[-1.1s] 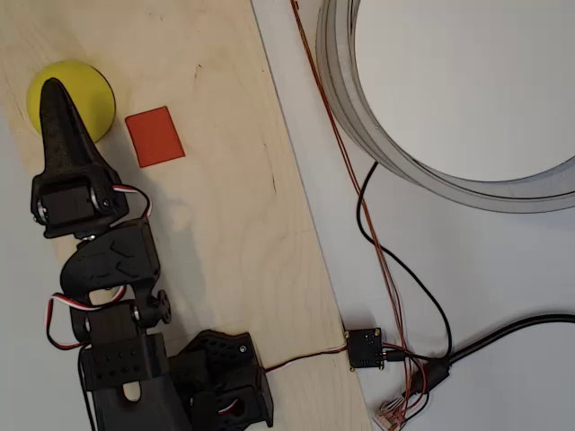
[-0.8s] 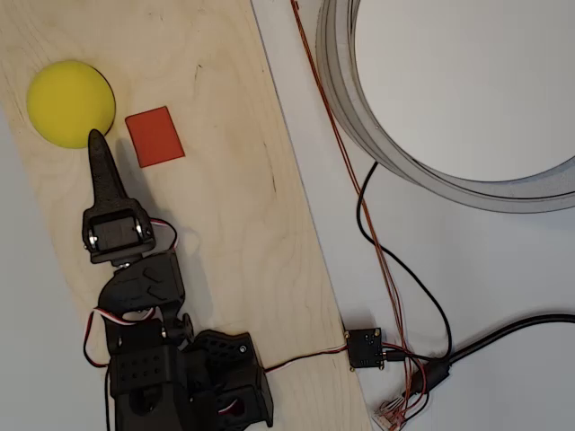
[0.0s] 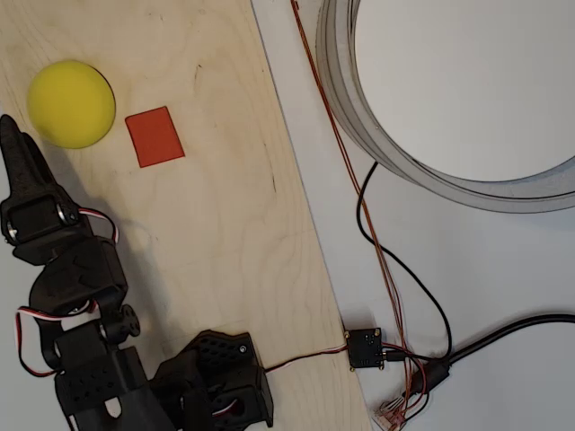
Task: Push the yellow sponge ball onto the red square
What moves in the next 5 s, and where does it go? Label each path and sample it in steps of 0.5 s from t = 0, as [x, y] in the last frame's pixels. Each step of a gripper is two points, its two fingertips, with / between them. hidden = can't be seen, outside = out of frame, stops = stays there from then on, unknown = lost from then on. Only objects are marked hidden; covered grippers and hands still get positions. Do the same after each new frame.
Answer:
yellow sponge ball: [71, 104] [71, 104] [71, 104] [71, 104] [69, 104] [65, 104] [79, 105] [98, 108] [114, 113] [131, 119] [140, 124]
gripper: [28, 129]/[17, 118] outside outside outside [6, 81]/[2, 45] [21, 80]/[17, 46] [42, 81]/[38, 48] [65, 85]/[61, 52] [85, 88]/[83, 58] [104, 92]/[103, 62] [118, 105]/[118, 75]

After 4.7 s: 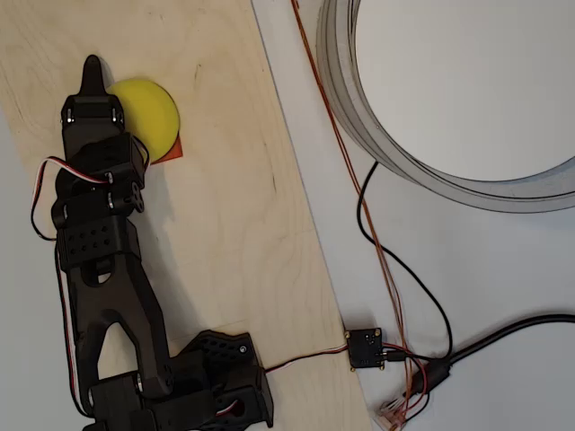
yellow sponge ball: [137, 120] [143, 127] [149, 134] [154, 139] [158, 141] stops
gripper: [110, 95]/[109, 65] [121, 108]/[121, 79] [123, 116]/[125, 88] [121, 114]/[124, 84] [118, 97]/[117, 63] [106, 79]/[102, 44] [130, 43]/[123, 8] [43, 15]/outside [47, 9]/outside [29, 5]/[27, 4] [12, 21]/outside

